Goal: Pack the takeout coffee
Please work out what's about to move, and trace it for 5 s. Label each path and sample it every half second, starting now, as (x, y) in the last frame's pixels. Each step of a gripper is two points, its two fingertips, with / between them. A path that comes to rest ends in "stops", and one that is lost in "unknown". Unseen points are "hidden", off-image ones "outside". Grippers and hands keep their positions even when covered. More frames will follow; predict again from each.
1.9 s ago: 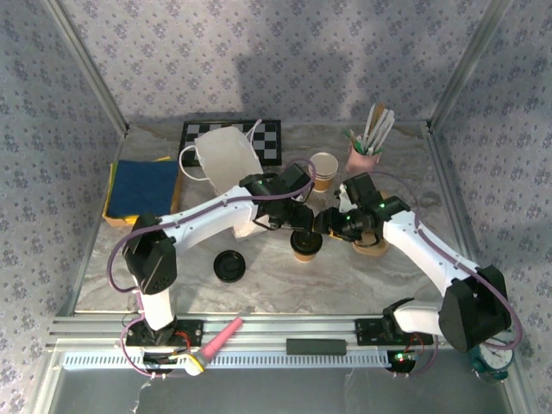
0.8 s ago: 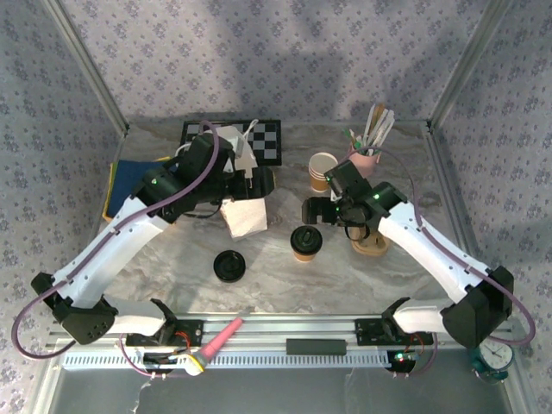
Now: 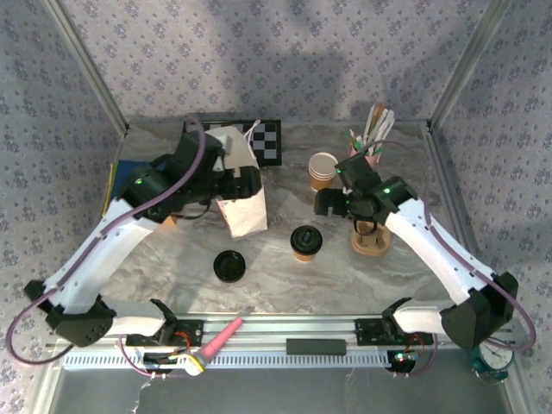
robot's left gripper: (224, 183)/(256, 180) (305, 196)/(332, 199) (332, 212)/(347, 214) (349, 221)/(357, 221) (353, 227)/(358, 228) (354, 228)/(359, 229) (352, 228)/(360, 229) (352, 228)/(360, 229) (350, 224)/(358, 225) (347, 228)/(354, 229) (347, 228)/(354, 229)
robot's right gripper: (322, 206)/(356, 210) (377, 233)/(393, 243) (388, 238)/(396, 246) (385, 237)/(392, 246) (383, 236)/(390, 244) (380, 234)/(386, 241) (380, 236)/(386, 243) (381, 236)/(387, 244) (380, 239)/(386, 245) (379, 238)/(383, 243) (377, 238)/(381, 243)

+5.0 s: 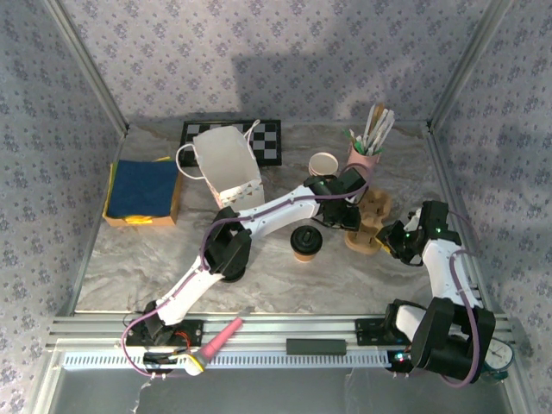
brown pulp cup carrier: (368, 220) (370, 218) (370, 216) (373, 218) (376, 219) (377, 220) (380, 218) (376, 220) (376, 219) (373, 221) (372, 222)
robot's left gripper: (347, 228)/(354, 229) (346, 226)/(353, 227) (346, 227)/(353, 227) (349, 225)/(355, 225) (355, 222)/(362, 221) (353, 225)/(361, 222) (360, 219)/(367, 215) (355, 225)/(363, 221) (356, 225)/(365, 221) (348, 227)/(359, 224) (347, 227)/(357, 225)

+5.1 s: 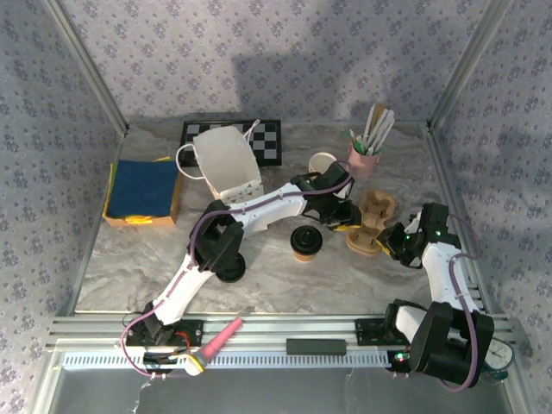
brown pulp cup carrier: (372, 222) (372, 222) (372, 222) (373, 222) (373, 222) (374, 221) (376, 220) (377, 220) (380, 218) (382, 215) (384, 207)
robot's left gripper: (348, 228)/(358, 226) (348, 229)/(359, 227) (346, 227)/(356, 225) (347, 231)/(357, 229) (348, 231)/(358, 229) (351, 229)/(361, 227) (355, 229)/(364, 227) (359, 231)/(368, 227) (362, 230)/(365, 229) (364, 227)/(366, 226) (369, 218)/(370, 218)
robot's right gripper: (378, 240)/(382, 245) (377, 241)/(381, 246) (377, 241)/(381, 246) (377, 241)/(381, 246) (377, 242)/(381, 247) (378, 242)/(381, 247) (378, 242)/(382, 248) (379, 243)/(383, 248) (377, 241)/(384, 250) (380, 225)/(397, 245) (389, 211)/(409, 232)

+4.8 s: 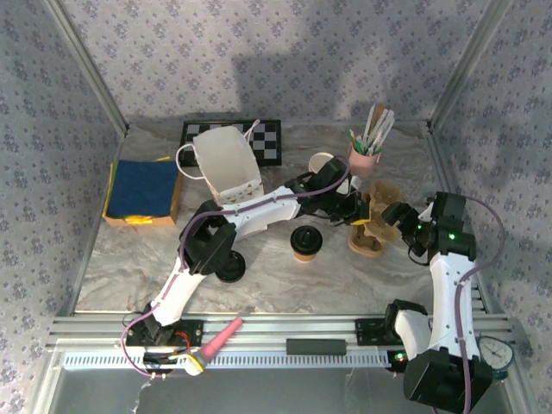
brown pulp cup carrier: (385, 210) (382, 201) (370, 162) (299, 131) (248, 120) (230, 134) (228, 135) (238, 134) (240, 129) (241, 129) (244, 130)
robot's left gripper: (368, 221)/(369, 220) (366, 212)/(368, 212) (350, 180)/(352, 180) (286, 142)/(287, 142) (230, 147)/(232, 146) (222, 164)/(224, 163) (219, 164)/(221, 163) (226, 158)/(228, 157) (228, 154)/(229, 153) (228, 151)/(229, 150) (223, 154)/(233, 147)
robot's right gripper: (386, 215)/(405, 235) (397, 192)/(417, 214) (383, 157)/(406, 174) (342, 128)/(368, 136) (295, 129)/(323, 128) (249, 126)/(268, 122) (245, 141)/(263, 138) (264, 145)/(278, 146) (258, 149)/(269, 151) (257, 149)/(262, 151) (262, 149)/(264, 150)

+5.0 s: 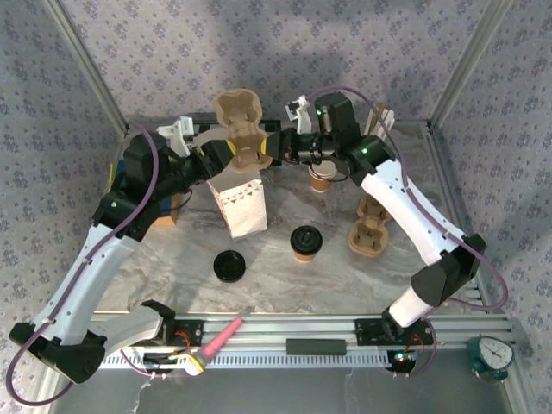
brown pulp cup carrier: (244, 130) (237, 135) (230, 138) (227, 140) (225, 141) stops
robot's left gripper: (223, 154)/(233, 147) (210, 148)/(222, 139) (213, 144)/(229, 135) (216, 146)/(229, 139) (216, 145)/(229, 138) (217, 145)/(229, 139) (221, 147)/(228, 143) (220, 147)/(230, 141) (219, 147)/(229, 141) (204, 154)/(226, 140) (208, 154)/(231, 138)
robot's right gripper: (262, 149)/(264, 150) (257, 151)/(259, 151) (249, 157)/(251, 156) (245, 160)/(247, 159) stops

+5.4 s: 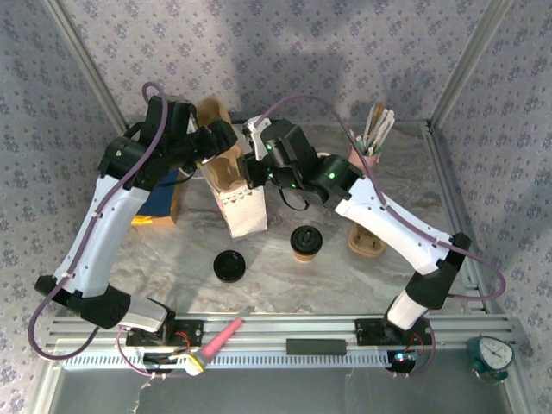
brown pulp cup carrier: (221, 145) (221, 152) (222, 159) (223, 165) (228, 162) (233, 149) (228, 136) (223, 138) (219, 140) stops
robot's left gripper: (207, 153)/(230, 137) (205, 154)/(229, 138) (208, 158)/(232, 142) (209, 160)/(231, 145) (206, 163)/(228, 147) (203, 161)/(225, 143) (206, 157)/(222, 132) (211, 152)/(225, 127) stops
robot's right gripper: (240, 161)/(243, 160) (240, 163)/(243, 162) (241, 163)/(243, 162) (241, 163)/(243, 162) (245, 162)/(245, 161) (253, 148)/(253, 148) (250, 134)/(250, 134) (242, 139)/(242, 139) (241, 141)/(241, 141) stops

